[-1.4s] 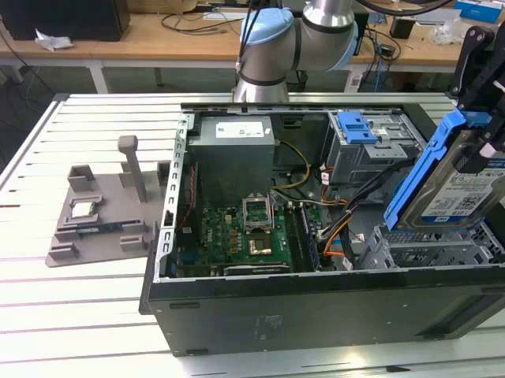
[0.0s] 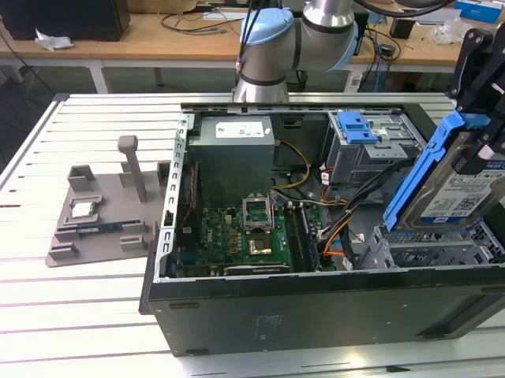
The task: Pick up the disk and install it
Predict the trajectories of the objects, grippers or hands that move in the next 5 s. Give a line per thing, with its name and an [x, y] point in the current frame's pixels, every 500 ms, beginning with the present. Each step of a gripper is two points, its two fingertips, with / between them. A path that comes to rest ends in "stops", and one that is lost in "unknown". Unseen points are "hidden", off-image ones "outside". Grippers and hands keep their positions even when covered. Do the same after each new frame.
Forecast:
hard disk in blue caddy: [459, 176] [456, 182] [452, 188] [448, 194] [445, 199] [442, 205] [438, 210] [438, 211] [431, 221] [414, 246] [411, 250]
gripper: [449, 152]/[462, 171] [446, 158]/[459, 177] [443, 165]/[456, 184] [438, 173]/[450, 192] [433, 181]/[444, 199] [428, 188]/[439, 207] [425, 193]/[436, 211] [425, 193]/[435, 212] [424, 191]/[437, 214] [424, 191]/[437, 214] [428, 200]/[431, 206]

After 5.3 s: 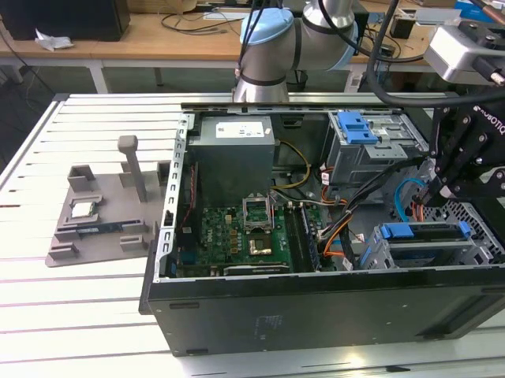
gripper: [429, 202]/[430, 203] [429, 203]/[430, 203] [439, 198]/[439, 198] [446, 198]/[446, 198] [446, 198]/[447, 198] [447, 197]/[447, 198] [442, 189]/[453, 206] [437, 175]/[447, 190] [436, 170]/[446, 184] [434, 173]/[443, 187] [433, 178]/[442, 192]

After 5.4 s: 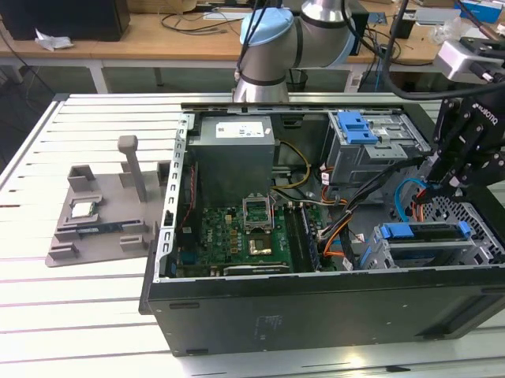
red-orange power cable with black plug: [421, 204] [420, 204] [420, 204] [420, 204] [419, 203] [421, 204] [427, 207] [429, 210] [430, 212] stops
gripper: [432, 182]/[440, 196] [431, 183]/[439, 198] [433, 188]/[436, 193] [433, 188]/[436, 193] [433, 188]/[436, 193] [433, 189]/[436, 193] [438, 197]/[441, 201] [445, 212]/[448, 216] [442, 216]/[445, 221] stops

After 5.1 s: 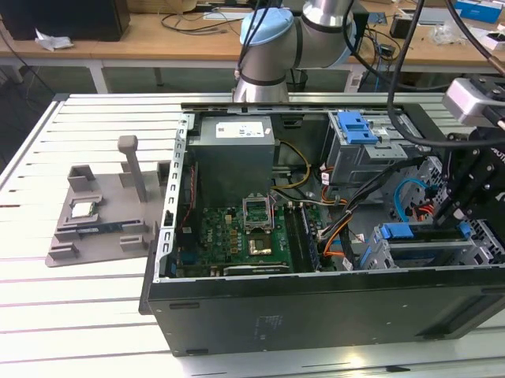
gripper: [441, 219]/[443, 223] [440, 221]/[442, 225] [438, 222]/[441, 226] [437, 219]/[442, 229] [441, 213]/[447, 222] [454, 202]/[454, 202] [460, 195]/[460, 195] [459, 195]/[460, 196] [453, 188]/[461, 201] [441, 185]/[449, 197] [436, 185]/[444, 197]

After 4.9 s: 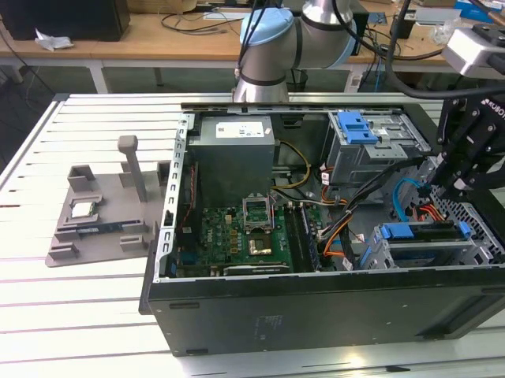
blue SATA data cable: [409, 195] [410, 196] [410, 196] [409, 197] [409, 198] [410, 200] [410, 202] [411, 204] [411, 206] stops
gripper: [436, 185]/[444, 197] [438, 181]/[446, 194] [435, 183]/[443, 195] [428, 189]/[436, 201] [429, 189]/[436, 201] [431, 194]/[434, 197] [434, 201]/[436, 205] [432, 207]/[434, 211] [430, 213]/[433, 217] [429, 219]/[431, 223] [429, 220]/[432, 224]

